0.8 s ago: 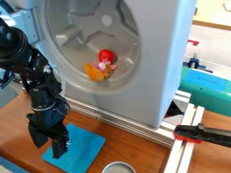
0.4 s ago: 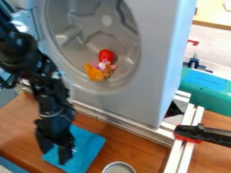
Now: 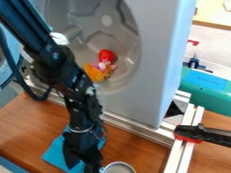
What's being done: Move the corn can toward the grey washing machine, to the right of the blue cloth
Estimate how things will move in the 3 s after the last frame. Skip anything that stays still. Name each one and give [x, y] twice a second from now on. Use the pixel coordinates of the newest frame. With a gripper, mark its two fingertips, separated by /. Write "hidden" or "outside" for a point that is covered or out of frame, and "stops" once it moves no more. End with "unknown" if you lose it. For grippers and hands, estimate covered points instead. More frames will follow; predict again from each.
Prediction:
corn can: [119, 172] [120, 172] [123, 170] [128, 162] [133, 154] stops
black robot gripper: [70, 168]/[90, 172] outside outside outside [108, 170]/[131, 172] [86, 170]/[110, 172] [65, 170]/[90, 172]

